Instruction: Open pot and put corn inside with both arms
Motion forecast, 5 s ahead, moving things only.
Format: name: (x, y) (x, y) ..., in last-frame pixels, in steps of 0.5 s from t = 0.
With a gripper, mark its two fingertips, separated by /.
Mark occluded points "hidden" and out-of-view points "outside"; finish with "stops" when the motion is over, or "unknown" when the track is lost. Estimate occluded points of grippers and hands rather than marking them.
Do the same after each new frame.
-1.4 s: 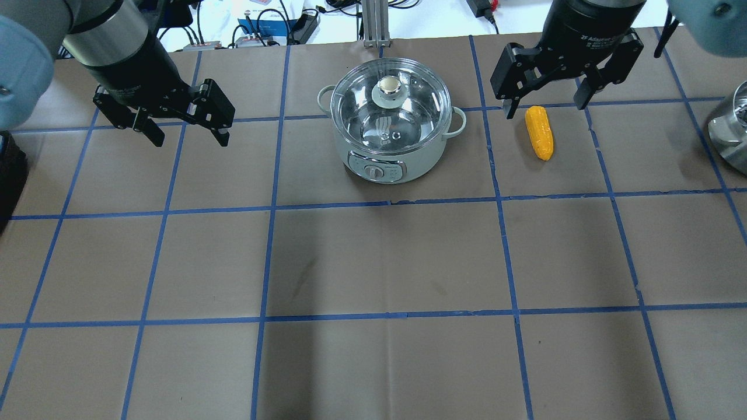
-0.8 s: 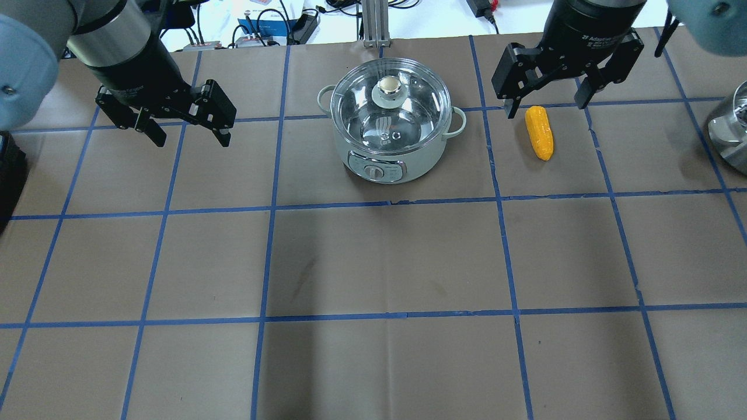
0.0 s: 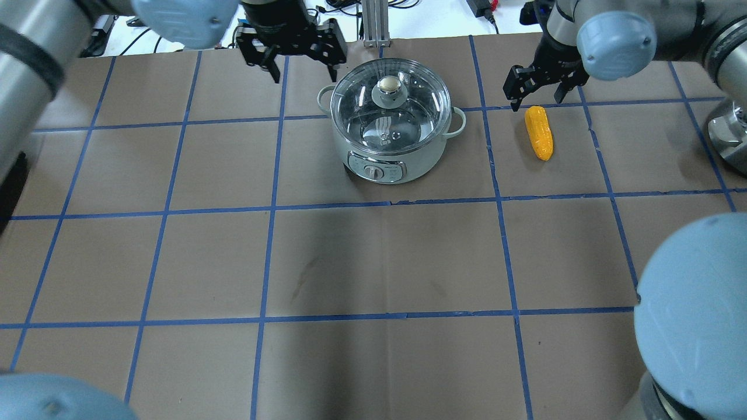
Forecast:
glass pot lid: (391, 105) (391, 105) (391, 105) (392, 105) (393, 104) (378, 107) (314, 120) (250, 134) (219, 152) (225, 160) (225, 160)
yellow corn cob: (539, 133) (539, 133) (546, 129) (557, 126) (569, 122) (562, 118) (498, 115) (434, 112) (396, 114) stops
robot's left gripper: (279, 81)/(331, 79) (356, 81)/(401, 77) (371, 90)/(414, 84) (371, 87)/(413, 82) (372, 90)/(411, 85) (380, 89)/(403, 86) (309, 66)/(334, 63) (199, 98)/(222, 95) (204, 142)/(225, 141) (199, 147)/(233, 144) (172, 126)/(217, 122)
robot's right gripper: (515, 108)/(555, 101) (524, 130)/(555, 125) (536, 134)/(550, 132) (556, 117)/(573, 114) (563, 118)/(581, 116) (562, 119)/(580, 116) (527, 105)/(547, 103) (411, 96)/(429, 95) (388, 115)/(403, 113) (379, 98)/(417, 96) (427, 70)/(478, 67)

